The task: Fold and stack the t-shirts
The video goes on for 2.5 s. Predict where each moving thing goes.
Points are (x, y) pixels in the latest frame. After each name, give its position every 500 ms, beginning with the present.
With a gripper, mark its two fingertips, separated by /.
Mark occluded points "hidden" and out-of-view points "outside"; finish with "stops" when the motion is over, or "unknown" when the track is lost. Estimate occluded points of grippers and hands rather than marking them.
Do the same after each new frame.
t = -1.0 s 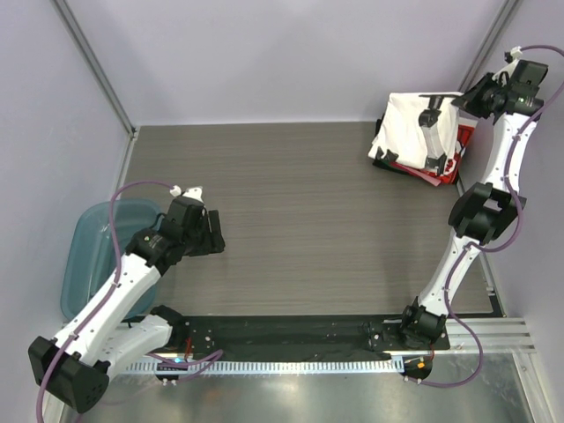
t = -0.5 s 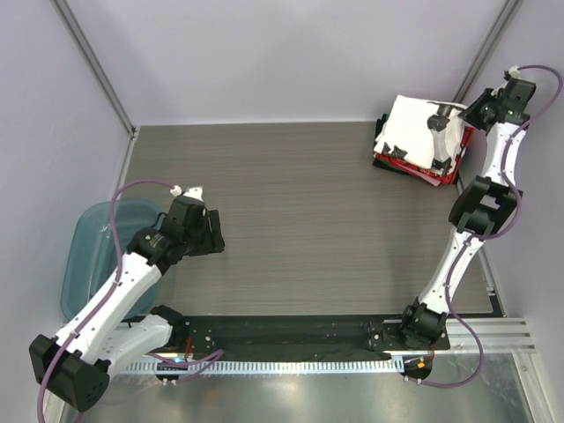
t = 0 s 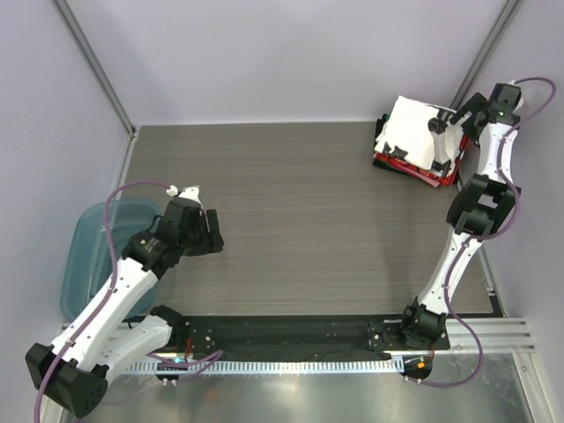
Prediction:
robot's left gripper: (200, 244)/(222, 241) (194, 241)/(220, 237) (177, 238)/(208, 231) (160, 242)/(189, 231) (171, 218)/(199, 212) (175, 211)/(203, 209)
robot's right gripper: (456, 123)/(477, 142) (479, 73)/(500, 99) (331, 212)/(357, 219) (330, 244)/(357, 248) (358, 233)/(387, 242) (406, 215)/(437, 235)

